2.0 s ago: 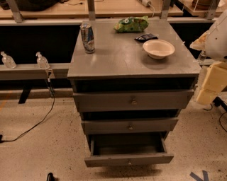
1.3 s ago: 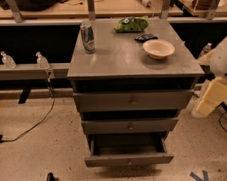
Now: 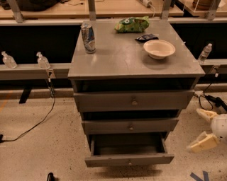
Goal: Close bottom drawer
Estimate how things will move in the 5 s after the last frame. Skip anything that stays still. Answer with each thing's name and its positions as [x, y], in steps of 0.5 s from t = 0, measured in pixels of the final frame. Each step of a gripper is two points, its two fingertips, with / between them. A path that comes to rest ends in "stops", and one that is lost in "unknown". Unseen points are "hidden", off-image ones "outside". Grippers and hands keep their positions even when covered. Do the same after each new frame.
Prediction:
white gripper with yellow fingers: [197, 110]/[187, 149] [188, 111]/[181, 149] [165, 115]/[164, 152] [146, 130]/[150, 165] [142, 142]/[146, 175] [142, 150]/[146, 179] [142, 154]/[146, 180] [143, 156]/[145, 180] [142, 162]/[143, 178] [144, 165]/[144, 170] [144, 166]/[144, 167]

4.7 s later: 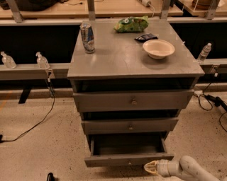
gray drawer with round knob: [129, 151] [129, 151] [129, 151] [129, 150] [128, 150] [128, 149] [128, 148] [128, 147] [128, 146] [127, 145] [127, 144]
white gripper with yellow fingers: [144, 166]/[144, 168] [143, 165]/[143, 167] [142, 164]/[142, 166] [139, 162]/[139, 164] [138, 161]/[138, 163] [137, 160]/[137, 161] [136, 158]/[136, 160] [134, 157]/[134, 158] [134, 156]/[134, 157] [132, 154]/[132, 156] [131, 153]/[131, 155]

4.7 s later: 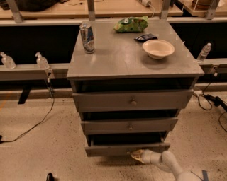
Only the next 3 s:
white gripper with yellow fingers: [131, 154]/[131, 155] [131, 153]/[131, 154] [130, 152]/[130, 153] [130, 151]/[130, 152] [131, 150]/[131, 151] [130, 147]/[130, 149] [131, 145]/[131, 147]

